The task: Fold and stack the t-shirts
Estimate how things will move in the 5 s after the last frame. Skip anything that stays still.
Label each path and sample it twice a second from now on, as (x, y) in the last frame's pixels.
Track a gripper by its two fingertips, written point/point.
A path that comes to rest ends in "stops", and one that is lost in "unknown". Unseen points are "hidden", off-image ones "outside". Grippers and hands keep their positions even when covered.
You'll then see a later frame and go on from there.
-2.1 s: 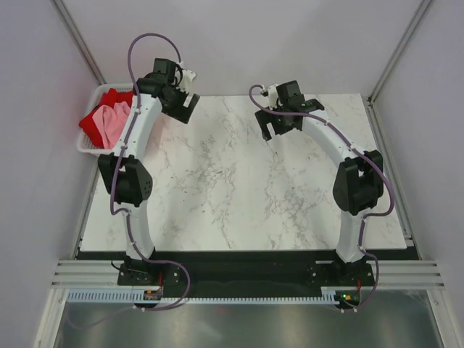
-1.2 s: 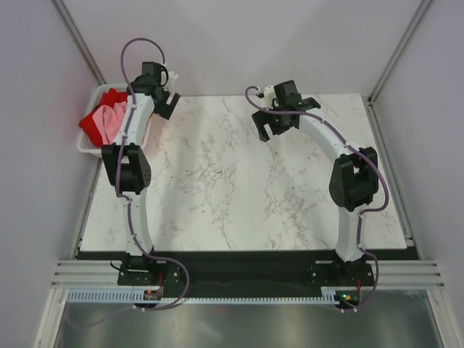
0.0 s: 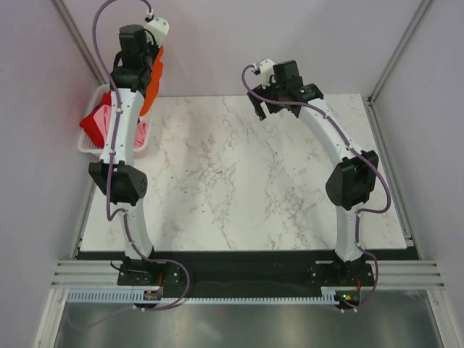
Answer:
orange t-shirt: (146, 81) (219, 88) (224, 134) (222, 127) stops
robot's left gripper: (142, 52)/(142, 52) (200, 52)/(200, 52) (218, 92)/(233, 104) (155, 105)/(162, 107) (155, 139)/(166, 141) (154, 140)/(165, 143) (156, 140)/(167, 143) (156, 140)/(168, 143) (156, 139)/(168, 142) (157, 138)/(169, 141) (161, 134)/(173, 136)
robot's right gripper: (257, 113)/(275, 100) (276, 110)/(296, 96) (283, 135)/(298, 119) (238, 152)/(238, 137) (225, 128)/(227, 116) (234, 133)/(235, 120) (234, 128)/(235, 115) (237, 134)/(239, 122) (235, 127)/(237, 117) (237, 126)/(237, 126) (235, 110)/(235, 110)

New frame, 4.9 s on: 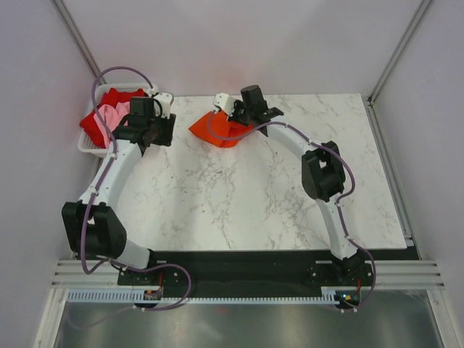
orange t-shirt: (223, 125) (226, 126) (226, 126) (226, 126) (226, 126) (226, 126) (226, 126) (226, 126) (243, 116) (245, 133) (248, 150)
robot's left gripper: (160, 135)/(172, 138) (166, 127)/(177, 129) (163, 114)/(174, 117) (163, 116)/(174, 118) (162, 126)/(173, 128) (162, 126)/(174, 129) (163, 127)/(174, 129) (163, 127)/(175, 129) (161, 120)/(172, 122) (167, 108)/(173, 110) (203, 154)/(207, 156)
robot's right gripper: (236, 115)/(236, 115) (239, 76)/(239, 76) (246, 20)/(246, 20) (235, 122)/(239, 108) (232, 129)/(235, 117) (240, 136)/(243, 126) (241, 133)/(243, 127) (239, 128)/(239, 128) (223, 52)/(223, 52) (260, 19)/(260, 19) (300, 129)/(300, 129)

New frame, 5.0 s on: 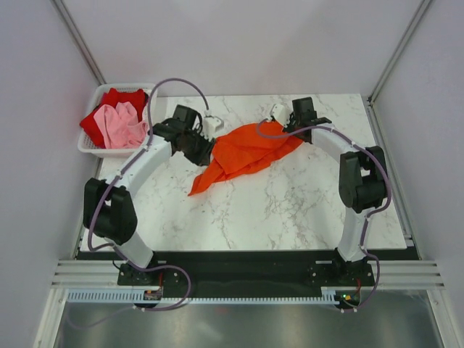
robot's left gripper: (204, 160)/(208, 163) (194, 194)/(199, 199) (192, 191)/(196, 195) (192, 193)/(192, 193) (188, 187)/(188, 187) (195, 185)/(195, 185) stops
robot's right gripper: (301, 130)/(301, 130) (303, 130)/(303, 130) (302, 130)/(302, 130) (302, 131)/(302, 131) (264, 128)/(271, 112) (235, 162)/(236, 152) (226, 175)/(225, 164) (227, 179)/(226, 169) (225, 174)/(224, 165) stops

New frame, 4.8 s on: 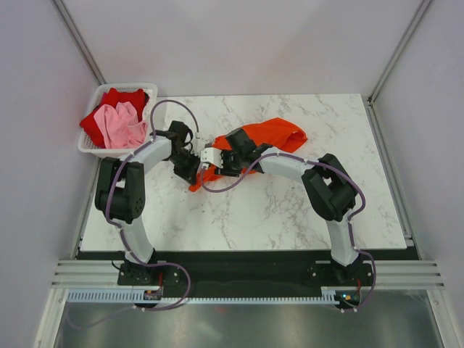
orange t-shirt: (249, 151) (249, 151) (249, 151) (249, 151) (249, 151) (249, 150) (249, 128) (259, 106) (260, 102) (257, 142) (258, 168)
robot's left gripper: (195, 184)/(195, 184) (195, 183)/(195, 183) (195, 184)/(195, 184) (195, 184)/(195, 184) (195, 184)/(195, 184) (195, 183)/(195, 183) (188, 115)/(188, 115) (175, 76)/(175, 76) (144, 57)/(144, 57) (143, 60)/(143, 60) (186, 116)/(186, 116)
robot's right gripper: (224, 173)/(224, 163) (223, 174)/(223, 163) (222, 171)/(222, 162) (221, 166)/(221, 163) (224, 172)/(224, 167) (225, 163)/(225, 163) (282, 72)/(282, 72) (326, 35)/(326, 35) (385, 29)/(385, 29) (384, 37)/(384, 37) (322, 78)/(322, 78)

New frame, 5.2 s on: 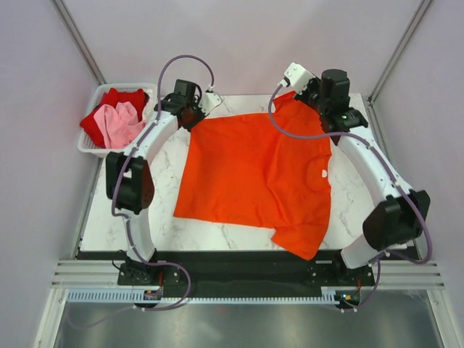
orange t-shirt: (259, 172) (256, 169) (253, 163) (251, 162) (251, 169) (251, 172) (250, 173) (250, 174) (250, 174) (248, 169) (248, 159)
robot's left gripper: (192, 122)/(192, 122) (191, 115)/(191, 115) (189, 109)/(189, 109) (189, 118)/(189, 118) (187, 123)/(187, 123) (185, 139)/(185, 139) (180, 142)/(183, 147) (186, 119)/(188, 121) (188, 137)/(188, 137) (178, 137)/(178, 137) (180, 125)/(180, 125)
robot's right gripper: (310, 86)/(310, 86) (300, 107)/(300, 107) (301, 89)/(301, 89) (304, 101)/(304, 101) (309, 112)/(309, 112) (308, 134)/(308, 134) (304, 151)/(307, 148) (297, 132)/(301, 129) (296, 135)/(299, 132) (298, 132)/(301, 129) (298, 122)/(301, 120)

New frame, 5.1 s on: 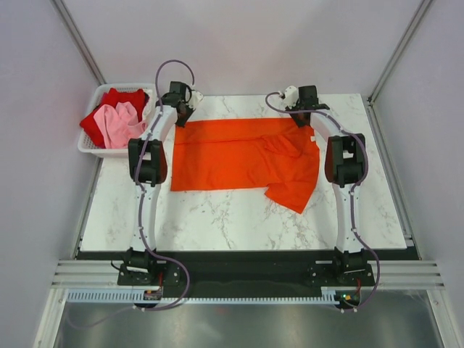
orange t-shirt: (248, 157) (248, 157) (248, 157) (248, 157) (248, 157) (248, 157) (248, 157) (248, 157) (247, 157) (246, 154) (246, 145)
robot's left gripper: (180, 124)/(180, 124) (176, 97)/(185, 102) (185, 152)/(194, 157) (182, 153)/(191, 158) (177, 159)/(186, 164) (174, 191)/(182, 194) (172, 187)/(178, 189) (172, 187)/(178, 189) (171, 188)/(176, 190) (173, 186)/(173, 186) (174, 150)/(174, 150)
robot's right gripper: (298, 122)/(301, 120) (304, 125)/(311, 115) (307, 202)/(306, 189) (299, 220)/(295, 207) (298, 215)/(296, 210) (298, 212)/(298, 212) (298, 211)/(298, 211) (297, 210)/(297, 210) (297, 209)/(297, 209) (295, 195)/(295, 195) (299, 148)/(299, 148)

